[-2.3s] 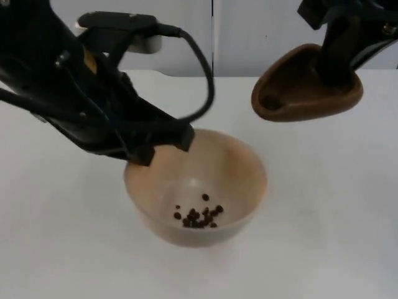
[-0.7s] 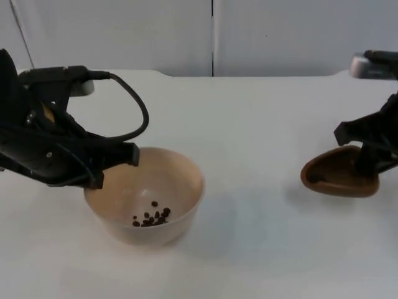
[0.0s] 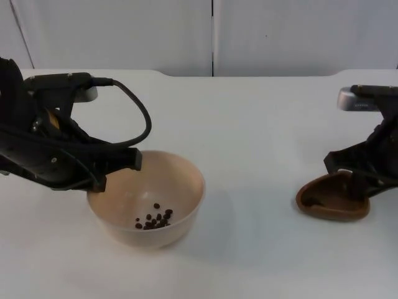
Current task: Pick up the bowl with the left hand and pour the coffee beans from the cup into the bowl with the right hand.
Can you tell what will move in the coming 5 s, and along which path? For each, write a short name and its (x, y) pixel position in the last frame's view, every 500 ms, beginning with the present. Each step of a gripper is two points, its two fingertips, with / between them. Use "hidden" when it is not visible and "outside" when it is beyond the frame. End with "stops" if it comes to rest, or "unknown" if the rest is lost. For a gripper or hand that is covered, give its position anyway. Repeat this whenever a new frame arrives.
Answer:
robot's left gripper: (100, 186)/(101, 186) (100, 186)/(101, 186) (88, 187)/(111, 186) (75, 170)/(120, 169) (44, 72)/(95, 65) outside outside outside outside outside outside
robot's right gripper: (355, 191)/(362, 190) (354, 192)/(363, 192) (342, 192)/(374, 191) (347, 166)/(381, 166) outside outside outside outside outside outside outside

